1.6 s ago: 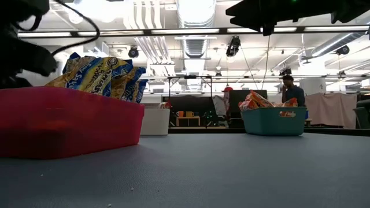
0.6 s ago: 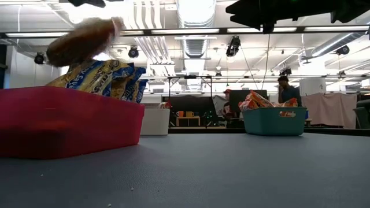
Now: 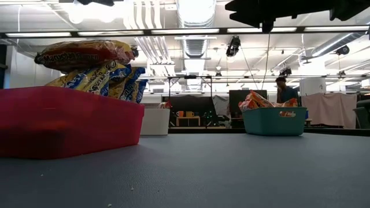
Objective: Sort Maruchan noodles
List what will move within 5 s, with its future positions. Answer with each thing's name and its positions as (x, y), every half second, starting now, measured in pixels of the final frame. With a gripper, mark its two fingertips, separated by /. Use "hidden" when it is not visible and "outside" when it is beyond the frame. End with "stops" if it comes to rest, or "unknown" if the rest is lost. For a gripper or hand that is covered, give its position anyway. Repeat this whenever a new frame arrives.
red Maruchan ramen packet: (85, 55) (85, 55) (85, 56) (84, 57) (83, 57) (83, 57) (87, 57) (93, 57) (100, 58) (106, 49) (120, 12)
robot's left gripper: (113, 5)/(113, 5) (81, 16)/(79, 4) (78, 46)/(80, 27) (74, 58)/(75, 38) (69, 41)/(62, 16) (67, 51)/(61, 29) (70, 73)/(71, 52) (82, 71)/(81, 48) (86, 72)/(85, 61) (91, 54)/(91, 54) (106, 8)/(106, 8)
robot's right gripper: (224, 8)/(228, 17) (224, 11)/(228, 19) (224, 14)/(228, 22) (202, 15)/(204, 20) (133, 26)/(133, 26) (120, 39)/(120, 39) (125, 53)/(125, 53) (125, 53)/(125, 53) (125, 51)/(125, 51) (157, 30)/(157, 30) (199, 45)/(199, 45)

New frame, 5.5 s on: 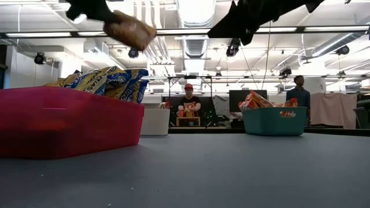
red Maruchan ramen packet: (131, 31) (140, 81) (141, 108) (140, 114) stops
robot's left gripper: (119, 21)/(119, 21) (130, 80)/(130, 80) (130, 93)/(130, 93) (116, 88)/(120, 88) (133, 92)/(134, 92) (133, 112)/(133, 112) (132, 105)/(132, 105) (137, 84)/(137, 84) (128, 36)/(128, 36) (108, 37)/(108, 37) (98, 44)/(98, 44)
robot's right gripper: (208, 36)/(208, 36) (208, 36)/(208, 36) (209, 38)/(209, 38) (209, 38)/(209, 38) (209, 38)/(209, 38) (210, 40)/(210, 40) (210, 41)/(210, 41) (214, 45)/(214, 45) (238, 54)/(238, 54) (266, 43)/(266, 43) (286, 41)/(286, 41)

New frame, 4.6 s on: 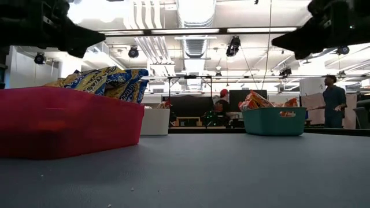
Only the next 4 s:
robot's left gripper: (106, 38)/(106, 38) (97, 48)/(97, 48) (98, 52)/(98, 52) stops
robot's right gripper: (270, 42)/(270, 42) (288, 45)/(288, 45) (289, 64)/(289, 64) (289, 70)/(289, 70) stops

